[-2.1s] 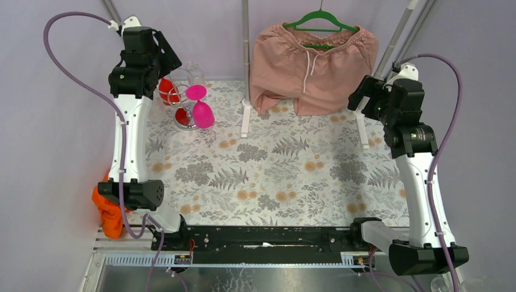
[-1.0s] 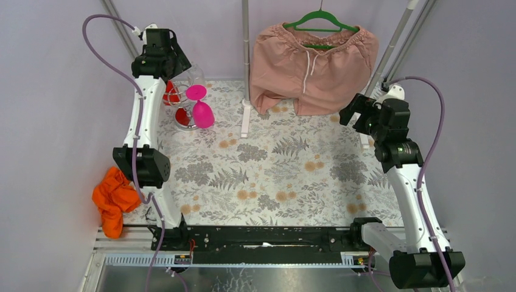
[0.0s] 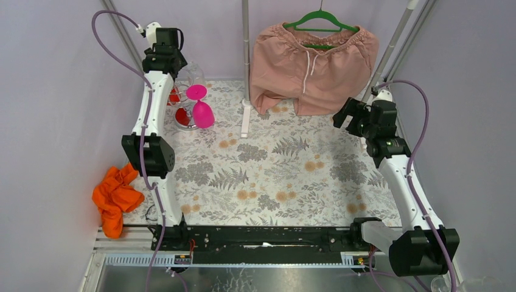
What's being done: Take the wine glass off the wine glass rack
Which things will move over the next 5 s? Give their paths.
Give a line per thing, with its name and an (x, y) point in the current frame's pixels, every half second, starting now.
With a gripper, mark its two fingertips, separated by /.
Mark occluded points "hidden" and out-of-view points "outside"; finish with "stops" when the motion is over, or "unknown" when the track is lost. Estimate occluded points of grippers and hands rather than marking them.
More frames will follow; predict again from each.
chrome wire glass rack: (179, 105) (179, 105) (179, 105) (179, 105) (180, 104) (182, 104) (185, 105) (190, 107) (198, 113) (198, 115) (203, 121)
pink wine glass: (201, 107) (201, 107) (201, 107) (201, 107) (202, 110) (205, 113) (210, 121) (218, 134) (230, 155) (226, 157) (227, 162)
red wine glass: (167, 87) (167, 87) (167, 87) (167, 87) (171, 87) (173, 87) (175, 89) (178, 93) (184, 99) (185, 102) (190, 108)
clear wine glass: (195, 77) (195, 77) (195, 77) (195, 77) (199, 77) (203, 79) (206, 82) (211, 87) (217, 96) (217, 99) (224, 105)
clear wine glass: hidden hidden hidden hidden hidden hidden hidden (164, 114) (169, 120) (168, 122) (172, 128)
robot's left gripper: (163, 69)/(173, 63) (160, 68)/(169, 62) (161, 66)/(165, 64) (163, 66)/(164, 66) (167, 68)/(168, 67) (172, 70)/(172, 69) (175, 74)/(176, 74) (181, 77)/(181, 77) (185, 82)/(186, 82) (187, 89)/(187, 89) (193, 92)/(193, 92)
robot's right gripper: (334, 117)/(356, 124) (333, 118)/(354, 124) (332, 119)/(353, 126) (332, 119)/(353, 126) (332, 121)/(352, 128) (331, 122)/(352, 129) (331, 122)/(352, 129) (330, 122)/(350, 129) stops

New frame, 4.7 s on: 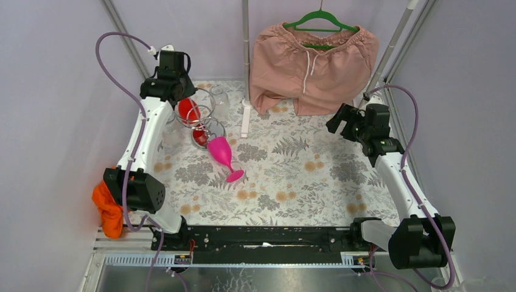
chrome wire glass rack: (200, 118) (205, 124) (213, 133) (221, 137) (228, 140) stops
pink wine glass: (224, 158) (229, 165) (238, 176) (245, 181) (251, 185) stops
red wine glass: (186, 104) (192, 111) (202, 117) (211, 120) (220, 123) (226, 122) (227, 121) (225, 121) (226, 120) stops
clear wine glass: (220, 101) (228, 109) (236, 118) (246, 122) (255, 126) (260, 127) stops
clear wine glass: (169, 124) (174, 131) (180, 137) (189, 142) (197, 145) (201, 144) (203, 143) (200, 142) (197, 139) stops
robot's left gripper: (189, 90)/(189, 90) (197, 96)/(198, 96) (207, 104)/(207, 104) (217, 109)/(217, 108) (227, 112)/(227, 112) (233, 109)/(233, 109) (232, 116)/(237, 115) (220, 119)/(230, 116) (192, 114)/(203, 110) (193, 119)/(204, 114) (191, 120)/(202, 116)
robot's right gripper: (327, 123)/(347, 130) (327, 124)/(346, 131) (327, 123)/(347, 130) (326, 126)/(346, 132) (319, 131)/(339, 135) (301, 146)/(321, 145) (285, 164)/(305, 160) (266, 186)/(286, 176) (252, 197)/(272, 185) (249, 201)/(267, 190) (254, 201)/(261, 197)

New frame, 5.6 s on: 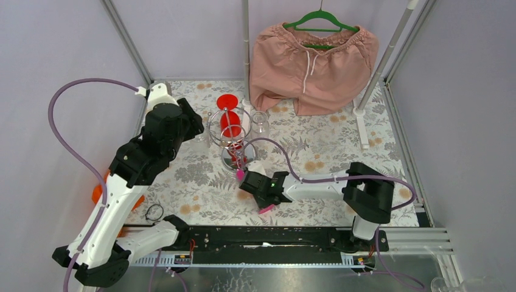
pink wine glass: (255, 187) (264, 184) (269, 173) (272, 168) (267, 169) (272, 168) (272, 167) (270, 162) (267, 160) (269, 164) (279, 149)
robot's left gripper: (191, 121)/(202, 117) (214, 123)/(224, 121) (232, 129)/(241, 130) (248, 142)/(255, 143) (258, 145)/(263, 147) (254, 147)/(258, 149) (252, 138)/(257, 139) (250, 148)/(256, 150) (256, 160)/(258, 161) (258, 159)/(259, 159) (263, 143)/(263, 143)
robot's right gripper: (262, 202)/(264, 200) (272, 201)/(275, 200) (275, 189)/(278, 187) (282, 178)/(285, 176) (274, 177)/(277, 175) (278, 175)/(281, 173) (280, 176)/(283, 174) (279, 171)/(282, 169) (274, 169)/(276, 167) (269, 169)/(282, 161) (293, 155)/(315, 145)

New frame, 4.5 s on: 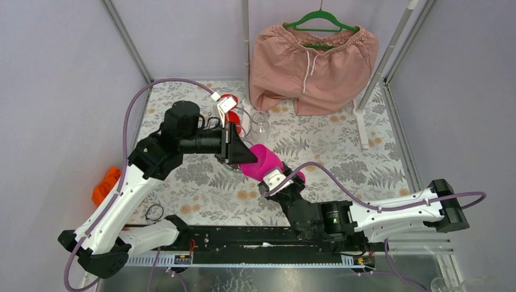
pink wine glass: (269, 165) (279, 149) (299, 156) (312, 161) (319, 166) (316, 173) (314, 176) stops
robot's left gripper: (258, 159)/(259, 159) (263, 143)/(263, 143) (297, 150)/(297, 150) (303, 153)/(303, 153) (310, 152)/(310, 152) (307, 162)/(307, 162) (304, 165)/(304, 165) (300, 165)/(305, 169) (301, 151)/(308, 155) (258, 99)/(270, 100) (226, 82)/(241, 81)
robot's right gripper: (269, 169)/(282, 161) (295, 155)/(317, 144) (319, 146)/(337, 140) (378, 112)/(394, 112) (383, 101)/(405, 100) (401, 99)/(422, 101) (390, 102)/(415, 103) (379, 107)/(409, 106) (369, 109)/(405, 108) (336, 108)/(375, 102) (254, 96)/(290, 83)

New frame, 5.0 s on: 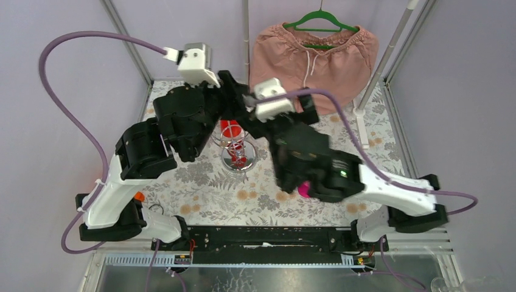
robot's left gripper: (236, 86)/(250, 85) (208, 56)/(220, 53) (194, 67)/(197, 64) (187, 85)/(188, 82) (196, 105)/(197, 102) (196, 110)/(197, 107) (197, 111)/(198, 108) stops
robot's right gripper: (259, 103)/(297, 89) (271, 80)/(299, 71) (278, 90)/(298, 87) (277, 102)/(289, 103) (273, 104)/(279, 105) (267, 110)/(272, 112) (261, 115)/(266, 116) stops

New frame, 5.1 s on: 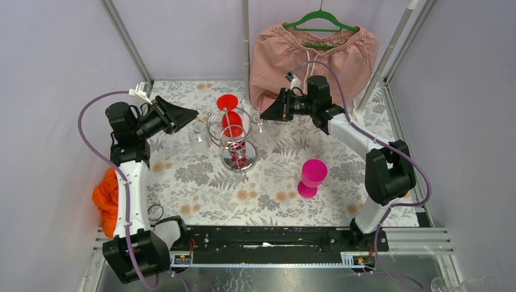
clear wine glass: (260, 127) (260, 126) (260, 125) (265, 123) (269, 121) (278, 117) (286, 113) (287, 120) (289, 120) (287, 111) (285, 105)
robot's left gripper: (197, 114)/(199, 111) (197, 114)/(199, 111) (198, 115)/(199, 112) (198, 117)/(200, 114) (199, 118)/(200, 114) (199, 118)/(200, 115) (198, 119)/(200, 116) (197, 114)/(198, 113) (234, 90)/(235, 90) (252, 82)/(250, 81) (255, 91)/(251, 92)
robot's right gripper: (260, 117)/(262, 117) (263, 117)/(264, 117) (263, 116)/(264, 117) (265, 113)/(266, 114) (270, 110)/(270, 111) (281, 105)/(282, 106) (291, 103)/(291, 104) (298, 115)/(299, 115) (305, 118)/(304, 118) (305, 108)/(304, 108) (303, 101)/(302, 101)

